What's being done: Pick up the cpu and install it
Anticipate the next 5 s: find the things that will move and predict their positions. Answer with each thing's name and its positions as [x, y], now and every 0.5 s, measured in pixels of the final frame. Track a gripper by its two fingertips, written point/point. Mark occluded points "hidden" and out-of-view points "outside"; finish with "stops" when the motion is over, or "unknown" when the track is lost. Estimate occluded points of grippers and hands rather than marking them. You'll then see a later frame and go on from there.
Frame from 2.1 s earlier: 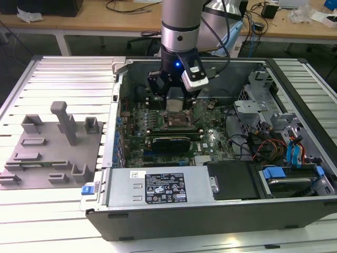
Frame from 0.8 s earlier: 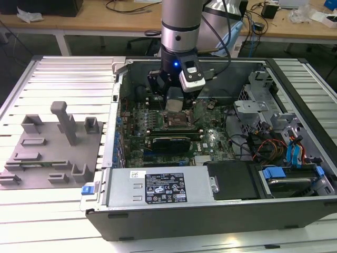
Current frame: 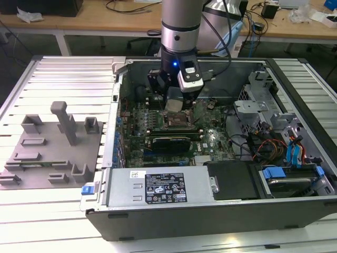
gripper: [182, 109]/[166, 106] [182, 109]/[166, 106] [182, 109]/[166, 106] [182, 110]/[166, 106] [181, 110]/[166, 105] [181, 111]/[167, 105] [180, 112]/[167, 105] [180, 112]/[167, 104] [179, 113]/[168, 104] stops

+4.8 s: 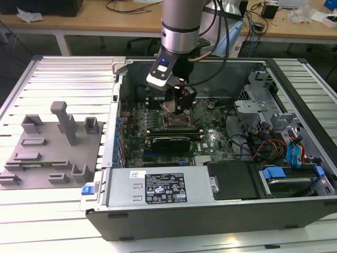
square silver CPU: [170, 106] [170, 107] [170, 107] [170, 107] [170, 107] [171, 108] [172, 109] [173, 109] [175, 110] [176, 112] [176, 113]
gripper: [177, 114]/[169, 104] [176, 114]/[169, 104] [175, 115]/[170, 104] [174, 115]/[171, 104] [173, 115]/[171, 104] [174, 116]/[172, 105] [175, 117]/[173, 106] [177, 117]/[174, 106] [178, 118]/[176, 106] [179, 120]/[177, 108] [180, 121]/[178, 110]

